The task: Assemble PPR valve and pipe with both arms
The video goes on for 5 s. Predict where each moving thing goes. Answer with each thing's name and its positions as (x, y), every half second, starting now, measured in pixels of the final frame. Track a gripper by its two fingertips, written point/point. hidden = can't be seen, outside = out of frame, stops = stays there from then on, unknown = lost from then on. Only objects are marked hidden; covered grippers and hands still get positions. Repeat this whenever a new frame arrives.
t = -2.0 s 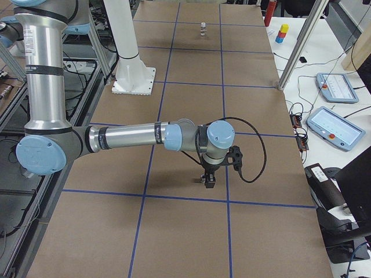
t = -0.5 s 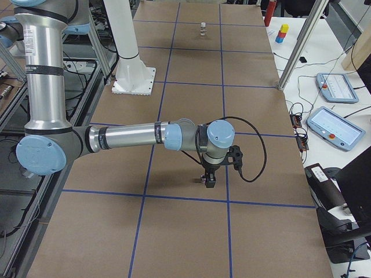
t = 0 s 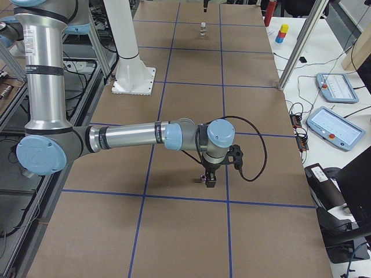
white PPR valve: (203, 29) (203, 29) (203, 29) (203, 29) (203, 29) (204, 29) (205, 28) (208, 39) (211, 53) (214, 67) (212, 73)
robot's left gripper: (204, 10)/(203, 15) (203, 17)/(202, 22) (203, 21)/(201, 27) (201, 25)/(200, 30) (201, 26)/(200, 31) (201, 28)/(200, 32) (202, 28)/(201, 31) (209, 29)/(208, 32) (211, 50)/(211, 53) (213, 66)/(214, 70) (209, 73)/(209, 77)
robot's right gripper: (206, 163)/(208, 183) (206, 163)/(208, 183) (206, 163)/(208, 183) (206, 164)/(208, 184) (206, 164)/(208, 184) (206, 164)/(208, 184) (207, 163)/(209, 182) (212, 159)/(214, 179) stops

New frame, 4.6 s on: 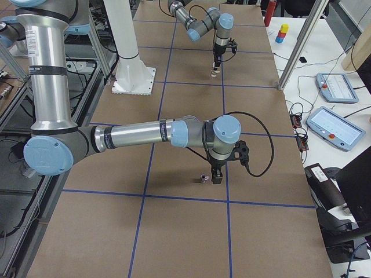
white PPR valve: (214, 70) (212, 74) (209, 77) stops
robot's left gripper: (213, 68)/(213, 72) (209, 74)/(209, 78) (207, 77)/(207, 80) (206, 76)/(206, 82) (209, 72)/(209, 79) (215, 48)/(215, 54) (219, 35)/(218, 41) stops
robot's right gripper: (212, 160)/(214, 180) (212, 160)/(214, 179) (212, 160)/(214, 180) (213, 160)/(215, 180) (216, 156)/(220, 176) (219, 154)/(224, 172) (213, 162)/(219, 179) (205, 164)/(211, 180) (201, 167)/(207, 183) (201, 170)/(205, 184) (201, 174)/(204, 183)

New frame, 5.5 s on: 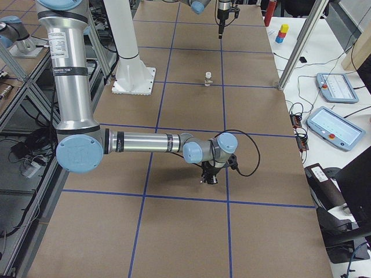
small chrome pipe fitting: (204, 178) (217, 156) (232, 126) (228, 96) (220, 72) (217, 71) (213, 70) stops
robot's left gripper: (219, 35)/(218, 41) (219, 34)/(217, 39) (224, 22)/(220, 27) (227, 8)/(222, 14) (225, 8)/(221, 13) stops
robot's right gripper: (203, 176)/(205, 181) (217, 164)/(219, 169) (234, 127)/(235, 132) (228, 85)/(228, 89) (219, 67)/(218, 70) (216, 67)/(215, 70) (213, 68)/(212, 71) stops

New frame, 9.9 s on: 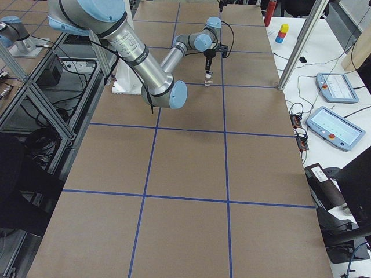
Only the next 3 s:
robot's left gripper: (223, 10)/(218, 15) (223, 10)/(218, 15) (223, 9)/(218, 15) (223, 8)/(218, 13) (221, 3)/(216, 9) outside/(213, 2) outside
robot's right gripper: (208, 70)/(207, 73) (208, 68)/(207, 74) (214, 59)/(212, 68) (222, 67)/(222, 78) (226, 107)/(231, 121) (220, 156)/(227, 174) (212, 175)/(218, 195)

